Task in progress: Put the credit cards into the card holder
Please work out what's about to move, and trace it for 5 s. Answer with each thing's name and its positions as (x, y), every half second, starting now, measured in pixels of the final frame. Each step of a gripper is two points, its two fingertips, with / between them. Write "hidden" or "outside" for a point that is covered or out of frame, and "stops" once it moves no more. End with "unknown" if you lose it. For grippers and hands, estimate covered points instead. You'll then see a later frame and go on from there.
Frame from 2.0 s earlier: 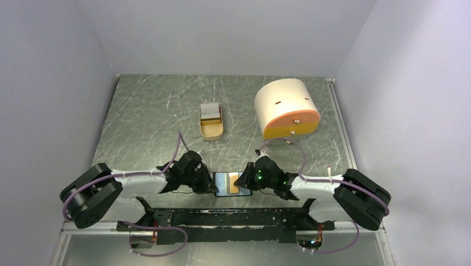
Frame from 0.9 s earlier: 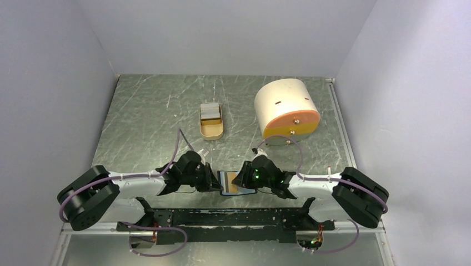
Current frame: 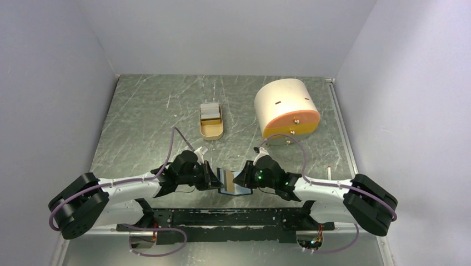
gold credit card with black stripe: (229, 181) (228, 181) (227, 181) hidden hidden hidden (238, 181) (230, 180) (222, 179) (221, 178) (227, 180)

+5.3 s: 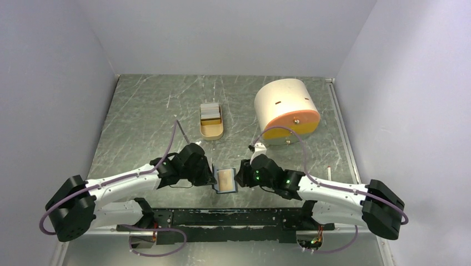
robot's right gripper: (235, 177)/(242, 176) (228, 134)/(241, 128) (212, 121)/(223, 110) (208, 123)/(215, 110) (210, 124)/(214, 110) (211, 120)/(215, 110) stops

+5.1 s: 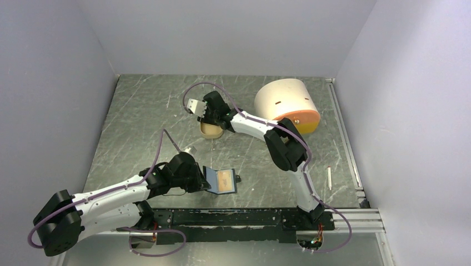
gold credit card with black stripe: (226, 181) (226, 181) (226, 181) (227, 180) (228, 179) (229, 178) (230, 178) (231, 179) (235, 180) stops
gold credit card with black stripe: hidden hidden hidden hidden hidden (219, 131) (225, 161) (224, 176) (226, 181) (229, 180) (230, 179)
robot's right gripper: (212, 117)/(214, 109) (211, 116)/(213, 111) (211, 114)/(211, 113) (210, 112)/(210, 112) (213, 112)/(213, 112) (220, 123)/(220, 123) (228, 165)/(228, 165) (229, 178)/(229, 178) (229, 181)/(229, 181) (235, 181)/(235, 181) (234, 179)/(234, 179)

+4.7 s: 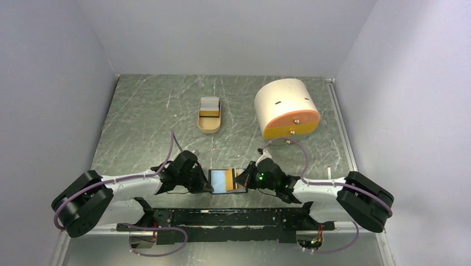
robot's left gripper: (212, 189)/(213, 189) (213, 190)/(213, 189) (213, 190)/(214, 190) (215, 190)/(217, 189) (217, 188)/(219, 188) (217, 188)/(219, 187) (216, 189)/(219, 188) (218, 186)/(219, 186) (221, 182)/(221, 182) stops
robot's right gripper: (235, 179)/(235, 179) (233, 179)/(233, 179) (231, 180)/(232, 180) (232, 178)/(236, 179) (228, 182)/(231, 182) (227, 181)/(229, 181) (224, 180)/(227, 180) (230, 179)/(232, 179) stops

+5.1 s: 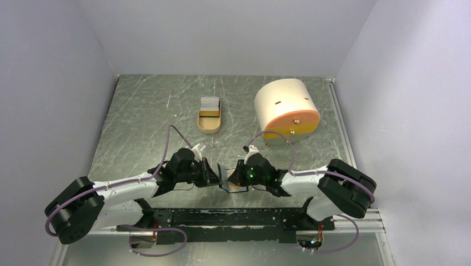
black card holder with blue sleeves: (233, 179) (233, 179) (232, 179) (230, 178) (232, 177) (232, 177) (232, 177) (228, 177) (222, 176) stops
robot's left gripper: (222, 182)/(222, 182) (223, 183)/(224, 182) (220, 185)/(222, 184) (221, 180)/(222, 180) (224, 180)/(225, 180) (221, 181)/(221, 181) (226, 180)/(226, 180) (221, 181)/(221, 181) (207, 181)/(208, 181) stops
robot's right gripper: (228, 179)/(230, 179) (228, 179)/(230, 179) (229, 179)/(231, 179) (228, 180)/(230, 179) (229, 180)/(232, 179) (240, 177)/(243, 176) (234, 179)/(236, 178) (238, 172)/(245, 170) (222, 129)/(235, 124) (204, 112)/(214, 101) (205, 115)/(211, 103)

